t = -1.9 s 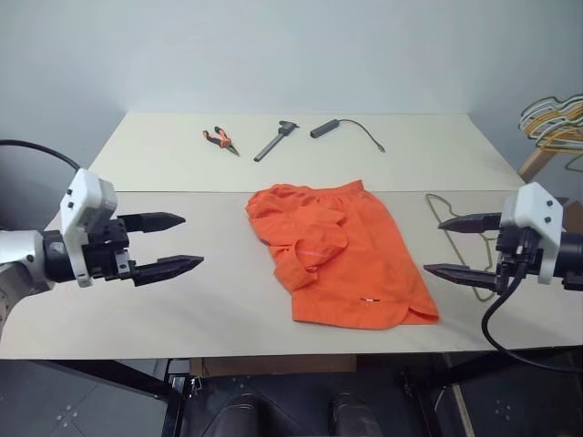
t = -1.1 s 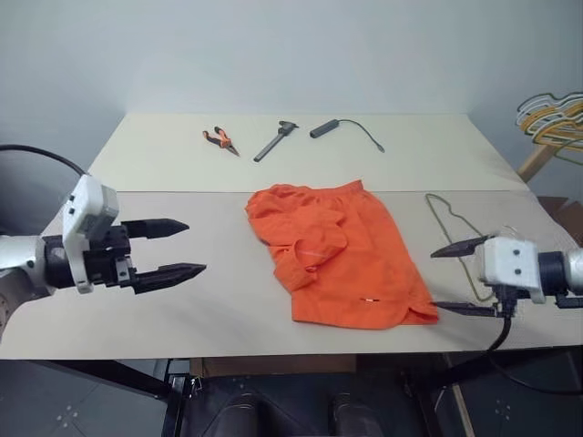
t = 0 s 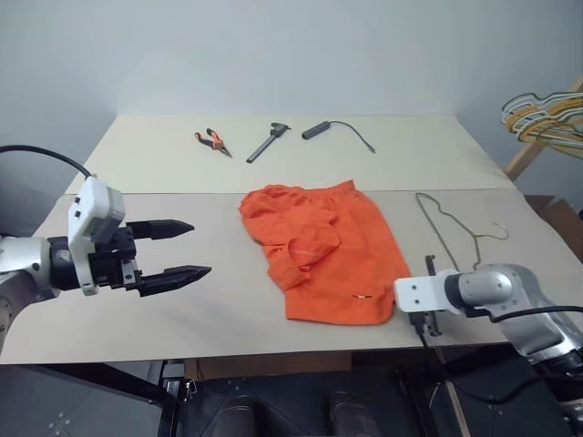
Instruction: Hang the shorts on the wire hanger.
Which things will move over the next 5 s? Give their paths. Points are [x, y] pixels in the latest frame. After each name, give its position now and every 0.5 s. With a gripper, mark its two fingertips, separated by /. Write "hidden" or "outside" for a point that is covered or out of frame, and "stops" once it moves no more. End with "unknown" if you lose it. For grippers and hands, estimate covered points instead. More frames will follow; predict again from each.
orange shorts: [332, 255] [297, 244] [292, 246] [295, 258] [294, 261] [291, 261] [290, 261] [291, 263] [291, 263] [288, 262] [278, 261]
left gripper: [194, 228]/[212, 269] [199, 224]/[215, 264] [212, 227]/[227, 267] [284, 252]/[294, 293] [308, 270]/[317, 301] [317, 285]/[325, 303] [324, 291]/[330, 305] [344, 299]/[361, 328] [340, 295]/[344, 312] [325, 298]/[327, 310] [261, 302]/[262, 307]
right gripper: [401, 301]/[400, 307] [311, 273]/[310, 278] [312, 274]/[306, 297] [362, 269]/[366, 312] [380, 265]/[385, 311] [389, 262]/[392, 308] [394, 266]/[397, 311] [396, 266]/[399, 312] [394, 265]/[396, 311] [395, 262]/[396, 308] [398, 269]/[399, 314]

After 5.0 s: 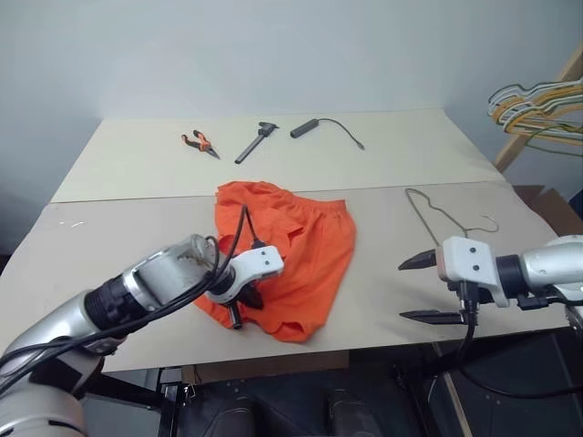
orange shorts: [278, 261] [285, 265] [283, 264] [283, 261] [273, 258] [259, 246] [250, 240] [257, 251] [265, 262] [250, 118] [259, 78]
olive green wire hanger: [449, 235] [458, 238] [457, 235] [458, 235] [454, 233] [463, 237] [465, 238] [463, 238] [461, 238] [459, 233] [443, 234]
left gripper: [261, 302]/[262, 307] [288, 296]/[291, 312] [312, 306]/[319, 345] [318, 327]/[322, 346] [289, 312]/[290, 317] [232, 287]/[234, 290] [185, 264]/[186, 268] [178, 263]/[179, 267] [172, 262]/[172, 267] [142, 52]/[143, 56] [159, 12]/[161, 16]
right gripper: [398, 269]/[399, 314] [397, 270]/[399, 317] [398, 272]/[400, 318] [397, 272]/[399, 318] [391, 265]/[393, 310] [353, 242]/[353, 281] [335, 218]/[342, 247] [353, 240]/[357, 259] [370, 262]/[372, 272] [353, 62]/[352, 67] [371, 68]/[370, 73]

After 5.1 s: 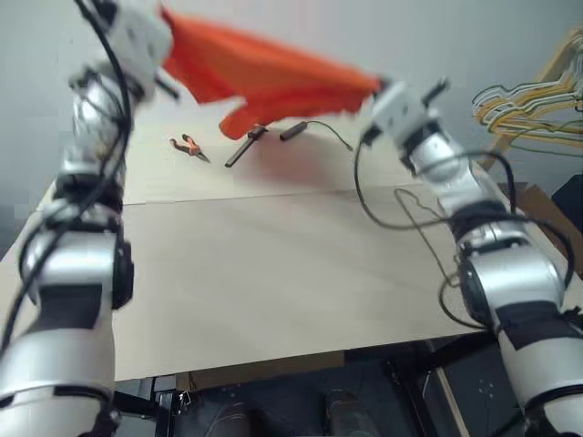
orange shorts: [262, 77] [276, 205] [269, 251] [271, 277] [272, 289] [271, 289] [270, 290] [271, 290] [267, 290] stops
olive green wire hanger: [439, 235] [425, 230] [439, 234] [444, 236] [452, 239] [451, 238] [449, 236] [443, 237] [410, 182] [314, 169] [296, 164]
left gripper: [165, 15]/[167, 19] [184, 246]/[184, 250] [180, 328]/[180, 332] [179, 349]/[175, 365] [180, 328]/[167, 371] [225, 205]/[240, 249] [228, 196]/[245, 236] [227, 198]/[243, 240] [227, 180]/[245, 220] [217, 162]/[233, 192] [234, 207]/[246, 234]
right gripper: [377, 82]/[375, 87] [353, 221]/[355, 228] [358, 268]/[362, 274] [374, 288]/[378, 306] [396, 287]/[400, 334] [462, 239]/[440, 259] [467, 249]/[451, 268] [464, 262]/[462, 266] [452, 212]/[450, 217] [380, 154]/[378, 158] [363, 143]/[363, 147]

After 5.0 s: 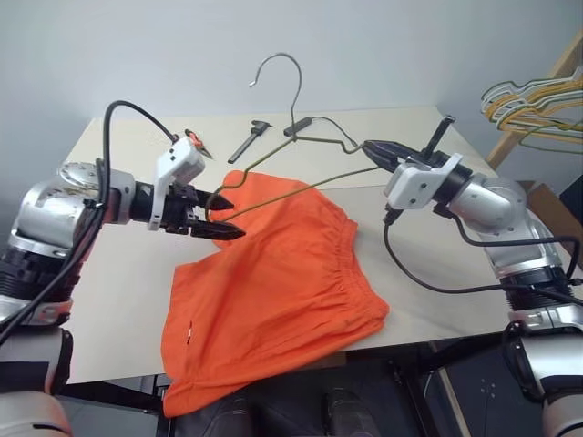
olive green wire hanger: [296, 164] [295, 164] [291, 180] [287, 197] [283, 209] [310, 215] [411, 246] [455, 279] [438, 282] [421, 273] [403, 263]
left gripper: [234, 207]/[246, 234] [241, 216]/[242, 219] [234, 225]/[235, 229] [227, 233]/[228, 238] [220, 240]/[221, 245] [229, 231]/[233, 249] [248, 211]/[255, 252] [251, 229]/[249, 282] [251, 236]/[249, 290] [246, 234]/[244, 288] [240, 233]/[240, 287]
right gripper: [363, 143]/[363, 147] [363, 143]/[362, 147] [350, 172]/[350, 182] [337, 200]/[338, 217] [328, 225]/[327, 241] [352, 250]/[351, 255] [433, 314]/[431, 318] [466, 348]/[465, 352] [453, 349]/[452, 353] [430, 335]/[430, 339] [407, 322]/[406, 326]

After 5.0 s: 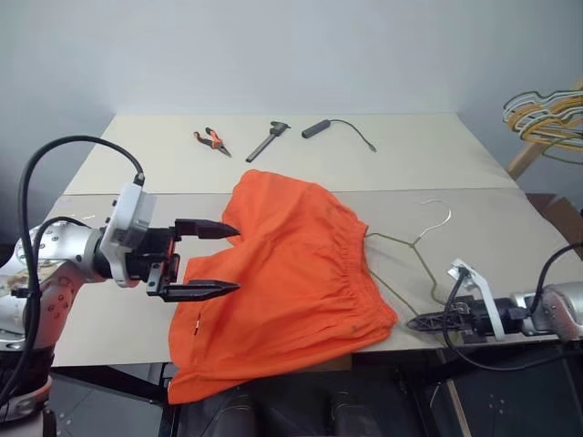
orange shorts: [274, 285] [271, 284] [268, 282] [263, 281] [260, 271] [257, 261] [252, 274] [248, 281] [246, 283] [245, 283] [242, 279]
olive green wire hanger: [403, 263] [390, 258] [378, 253] [365, 249] [349, 213] [332, 178] [295, 189] [281, 198] [276, 199] [276, 198] [271, 179]
left gripper: [240, 233]/[240, 287] [239, 233]/[239, 287] [237, 234]/[238, 288] [237, 235]/[238, 290] [225, 217]/[227, 272] [213, 199]/[215, 254] [205, 164]/[204, 220] [221, 175]/[216, 225] [218, 210]/[220, 224] [219, 218]/[222, 224] [215, 213]/[218, 218]
right gripper: [407, 322]/[406, 326] [399, 314]/[398, 317] [390, 305]/[390, 309] [381, 295]/[381, 300] [370, 262]/[370, 266] [359, 229]/[358, 233] [337, 230]/[337, 235] [329, 235]/[330, 240] [326, 237]/[327, 241] [330, 227]/[327, 242] [412, 217]/[394, 245]

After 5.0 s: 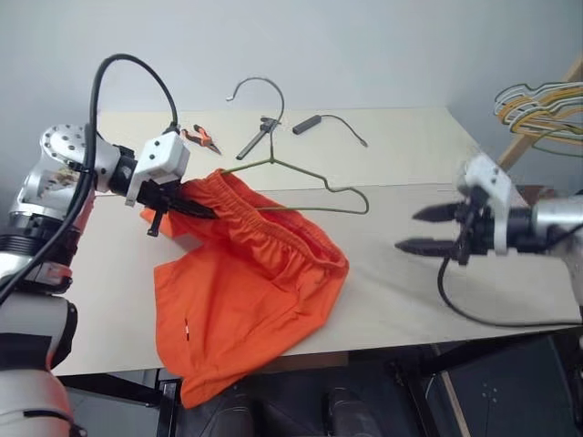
orange shorts: [242, 279] [242, 279] [245, 278] [270, 286] [276, 283] [279, 288] [278, 286] [276, 287] stops
olive green wire hanger: [271, 179] [272, 179] [268, 180] [261, 193] [257, 206] [254, 232] [269, 224] [270, 221] [268, 226] stops
left gripper: [215, 213]/[218, 218] [217, 215]/[220, 219] [213, 216]/[216, 220] [210, 231]/[213, 235] [207, 238]/[210, 241] [197, 249]/[200, 253] [216, 242]/[219, 245] [218, 239]/[221, 243] [216, 242]/[219, 245] [216, 236]/[218, 243] [218, 221]/[216, 244]
right gripper: [412, 217]/[394, 245] [344, 257]/[323, 285] [329, 261]/[327, 265] [361, 248]/[360, 252] [367, 243]/[366, 247] [368, 242]/[368, 247] [360, 252]/[348, 272] [361, 239]/[350, 272] [322, 188]/[313, 221] [266, 206]/[258, 224] [264, 213]/[261, 222]

